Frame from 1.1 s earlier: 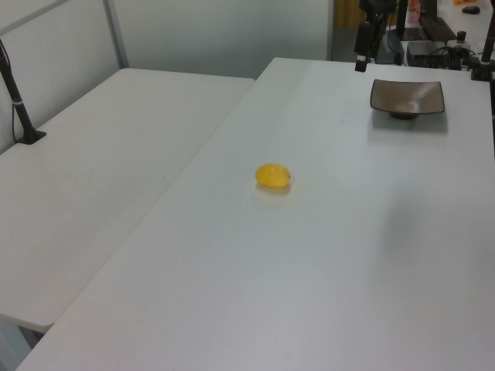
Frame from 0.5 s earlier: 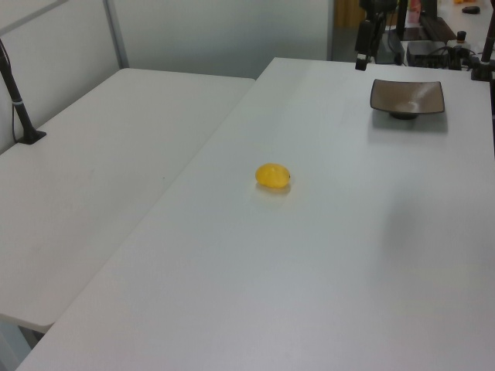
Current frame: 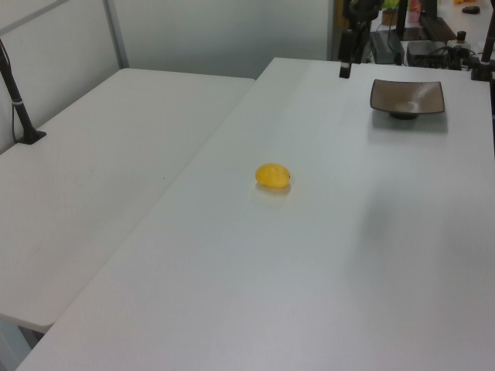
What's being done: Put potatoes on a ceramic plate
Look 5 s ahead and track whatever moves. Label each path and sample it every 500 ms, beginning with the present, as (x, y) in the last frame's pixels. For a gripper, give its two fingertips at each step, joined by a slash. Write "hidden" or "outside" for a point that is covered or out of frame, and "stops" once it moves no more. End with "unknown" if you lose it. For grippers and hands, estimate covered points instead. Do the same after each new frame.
yellow potato: (273, 175) (273, 175) (273, 175) (273, 175) (273, 176) (272, 177) (269, 171) (268, 135) (311, 77) (374, 36) (410, 21)
gripper: (356, 64)/(345, 77) (325, 86)/(313, 99) (306, 112)/(293, 125) (291, 145)/(279, 159) (283, 166)/(270, 181) (278, 174)/(268, 190) (275, 173)/(267, 185) (274, 135)/(265, 145) (317, 77)/(308, 85) (381, 41)/(379, 49) (418, 14)/(418, 22)

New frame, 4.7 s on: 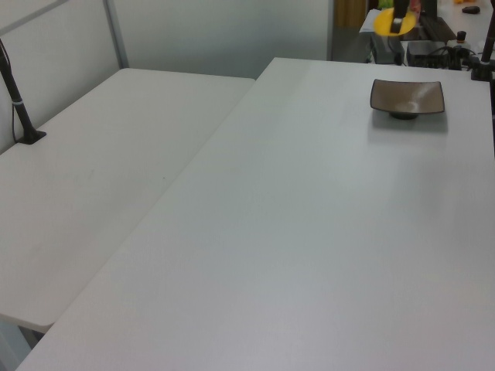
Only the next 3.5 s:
yellow potato: (394, 22) (421, 20) (415, 59) (410, 82) (407, 96) stops
gripper: (397, 24)/(397, 32) (424, 21)/(422, 29) (418, 60)/(414, 68) (413, 86)/(411, 95) (409, 95)/(407, 106) (409, 83)/(406, 97) (426, 33)/(417, 43) (426, 9)/(415, 18)

